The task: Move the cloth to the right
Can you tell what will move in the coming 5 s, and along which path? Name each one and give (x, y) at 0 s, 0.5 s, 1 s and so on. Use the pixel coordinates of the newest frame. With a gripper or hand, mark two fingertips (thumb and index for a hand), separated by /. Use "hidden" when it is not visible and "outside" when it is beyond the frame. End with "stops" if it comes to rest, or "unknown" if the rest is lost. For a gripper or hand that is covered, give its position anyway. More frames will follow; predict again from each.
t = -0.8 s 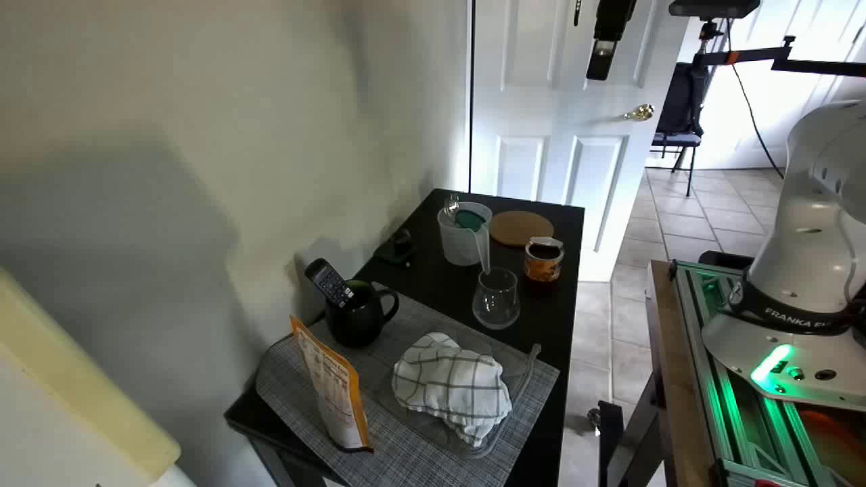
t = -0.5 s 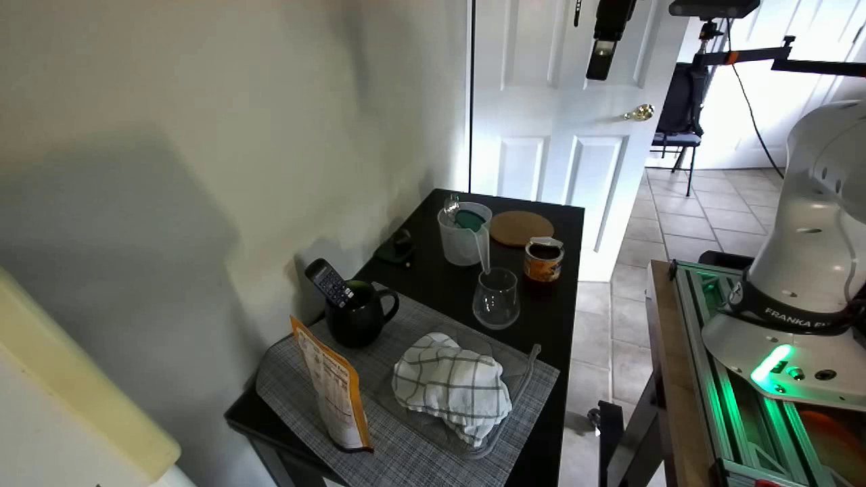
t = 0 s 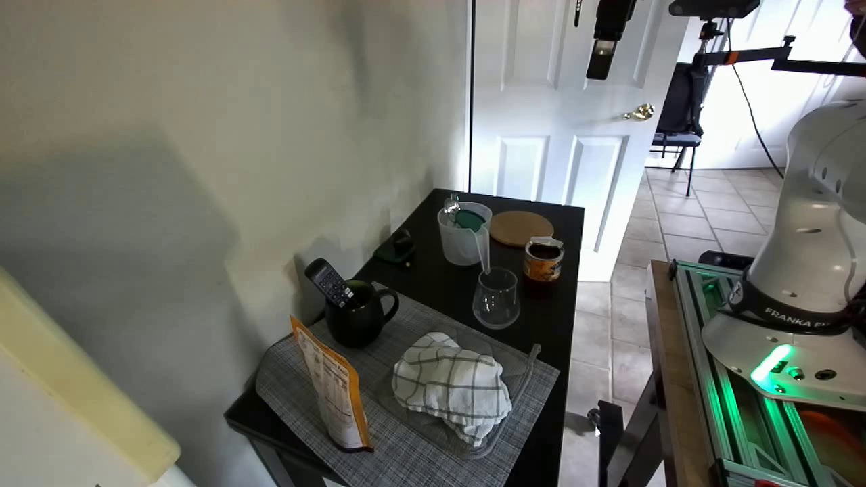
white checkered cloth: (452, 387) (452, 387) (452, 387) (452, 387) (452, 387) (452, 387) (452, 388) (451, 389) (451, 387) (448, 360) (449, 286)
gripper: (596, 71)/(593, 81) (596, 71)/(593, 81) (577, 79)/(572, 91) (533, 204)/(522, 237) (529, 246)/(515, 282) (495, 290)/(462, 321) (489, 344)/(459, 382) (470, 369)/(441, 406) (459, 380)/(448, 393) (464, 363)/(459, 369) (461, 278)/(455, 280)

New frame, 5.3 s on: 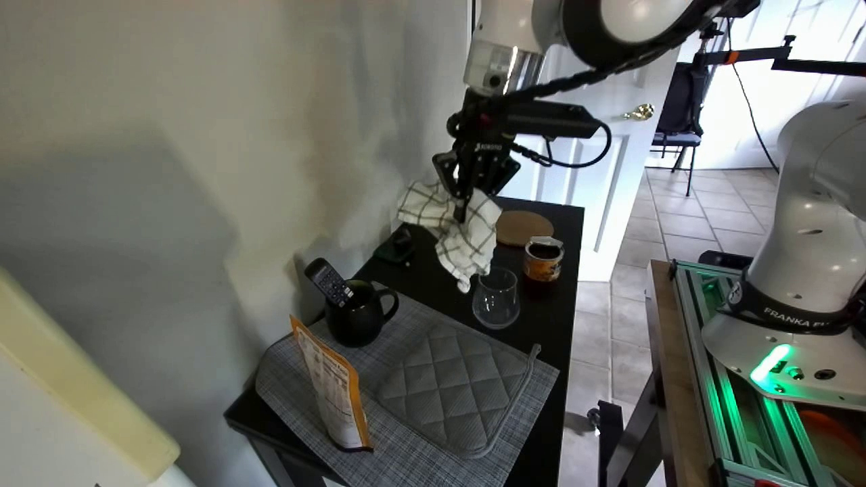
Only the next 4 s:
white checkered cloth: (453, 230) (464, 198) (461, 126) (489, 117) (501, 132) (468, 169) (477, 182) (482, 181) (466, 185)
human hand: outside outside (820, 19)/(805, 37) (774, 58)/(762, 70) (740, 97)/(730, 109) (752, 117)/(743, 126) (774, 100)/(764, 112) outside outside
gripper: (467, 221)/(460, 222) (477, 192)/(470, 192) (473, 125)/(467, 123) (498, 103)/(493, 101) (503, 125)/(499, 124) (465, 162)/(461, 161) (474, 179)/(471, 179) (484, 176)/(480, 175) (472, 182)/(468, 182)

